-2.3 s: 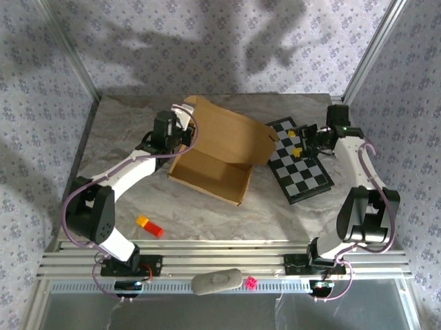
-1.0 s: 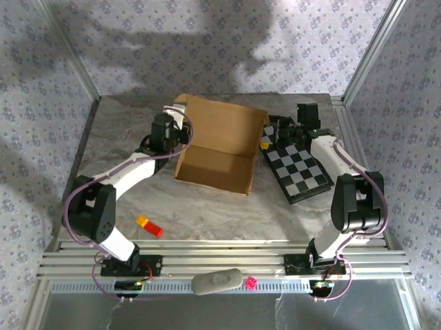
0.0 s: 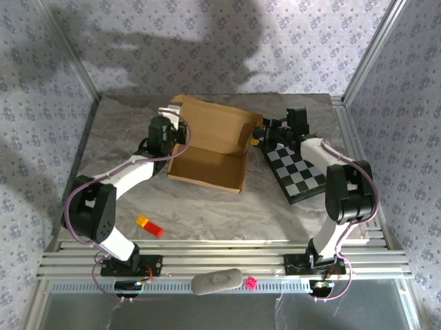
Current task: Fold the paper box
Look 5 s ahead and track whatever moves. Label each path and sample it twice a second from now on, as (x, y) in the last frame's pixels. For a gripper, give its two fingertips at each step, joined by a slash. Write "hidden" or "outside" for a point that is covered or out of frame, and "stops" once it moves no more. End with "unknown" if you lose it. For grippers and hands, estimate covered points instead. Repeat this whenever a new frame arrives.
brown cardboard box: (213, 144) (211, 144) (212, 144) (208, 144) (207, 146) (205, 146) (211, 147) (216, 151) stops
robot's left gripper: (181, 122)/(181, 122) (180, 122)/(180, 122) (180, 122)/(180, 122) (178, 121)/(178, 122) (177, 121)/(182, 122) (171, 124)/(185, 124) (146, 112)/(154, 102) (156, 112)/(165, 103) (170, 127)/(178, 117) (174, 134)/(180, 123) (181, 130)/(185, 122)
robot's right gripper: (253, 126)/(250, 139) (254, 124)/(251, 141) (251, 121)/(249, 138) (245, 127)/(244, 140) (244, 134)/(244, 137) (243, 131)/(243, 132) (247, 132)/(247, 133) stops

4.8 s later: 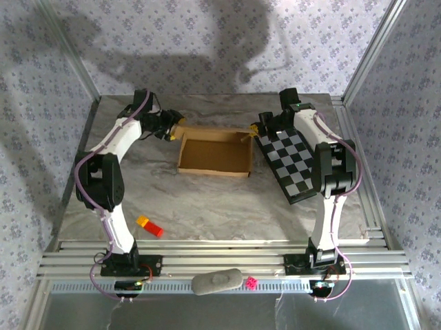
brown cardboard box: (214, 151) (217, 151) (217, 145) (216, 140) (219, 145) (220, 154) (220, 157) (218, 160) stops
robot's left gripper: (178, 133)/(184, 122) (182, 131)/(185, 124) (182, 123)/(185, 117) (183, 120)/(185, 116) (184, 128)/(186, 124) (184, 144)/(187, 140) (184, 152)/(187, 149) (183, 162)/(186, 159) (178, 160)/(184, 155) (173, 162)/(181, 157) (177, 180)/(186, 175)
robot's right gripper: (248, 133)/(248, 133) (249, 133)/(249, 133) (249, 126)/(249, 127) (250, 125)/(250, 125) (251, 127)/(251, 127) (251, 136)/(251, 136) (251, 142)/(252, 143) (254, 149)/(259, 152) (250, 150)/(258, 154) (251, 158)/(261, 161) (250, 164)/(260, 168)

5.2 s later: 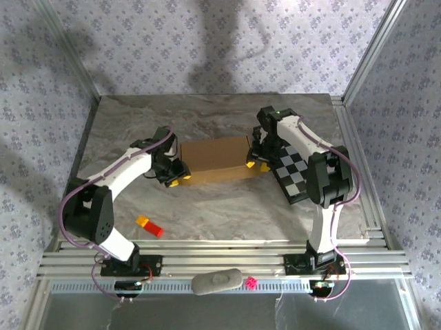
robot's left gripper: (178, 183)/(187, 177) (182, 182)/(189, 177) (185, 181)/(191, 176) (184, 184)/(189, 179) (184, 184)/(189, 179) (183, 185)/(188, 180) (183, 185)/(188, 180) (182, 184)/(188, 179) (180, 182)/(188, 176) (175, 169)/(184, 163) (178, 164)/(186, 160)

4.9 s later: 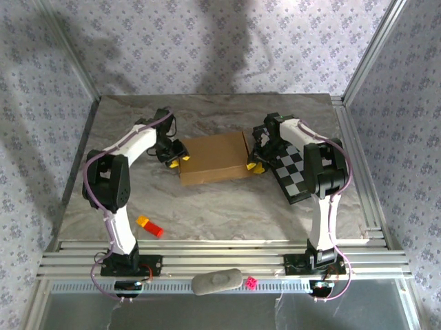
robot's right gripper: (249, 169)/(253, 172) (247, 166)/(252, 168) (246, 165)/(250, 168) (246, 164)/(250, 167) (247, 163)/(250, 165) (247, 162)/(248, 163) (247, 162)/(247, 163) (249, 156)/(253, 158) (251, 162)/(256, 166) (247, 153)/(255, 159) (242, 155)/(250, 161)

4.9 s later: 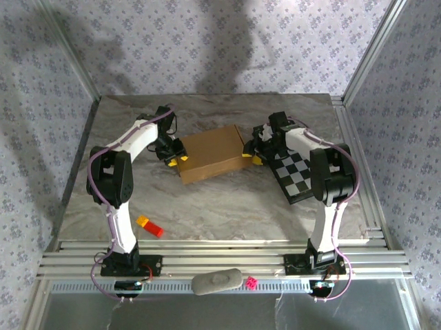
robot's left gripper: (177, 164)/(184, 160) (177, 164)/(184, 160) (176, 164)/(184, 160) (176, 164)/(184, 160) (176, 164)/(183, 160) (172, 159)/(182, 154) (179, 182)/(187, 176) (183, 178)/(188, 174) (183, 174)/(186, 172) (179, 173)/(187, 168) (169, 154)/(178, 148)
robot's right gripper: (243, 155)/(251, 161) (243, 156)/(249, 161) (243, 157)/(249, 162) (244, 156)/(248, 160) (246, 156)/(247, 156) (247, 155)/(250, 156) (248, 156)/(250, 157) (248, 156)/(251, 157) (249, 156)/(253, 158) (249, 155)/(253, 156) (249, 153)/(257, 154)

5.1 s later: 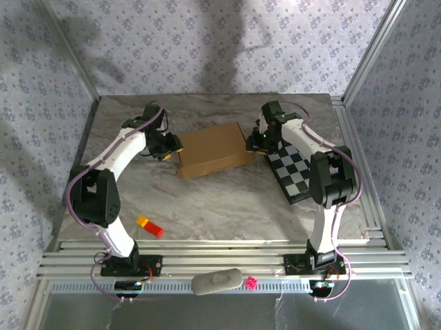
robot's left gripper: (170, 155)/(180, 150) (175, 171)/(184, 166) (181, 174)/(190, 169) (184, 172)/(191, 168) (181, 173)/(190, 167) (179, 174)/(188, 168) (183, 173)/(191, 168) (184, 170)/(190, 166) (185, 170)/(190, 168) stops
robot's right gripper: (248, 150)/(257, 152) (247, 148)/(256, 151) (244, 153)/(253, 156) (244, 157)/(253, 160) (245, 148)/(257, 150) (242, 146)/(252, 149) stops

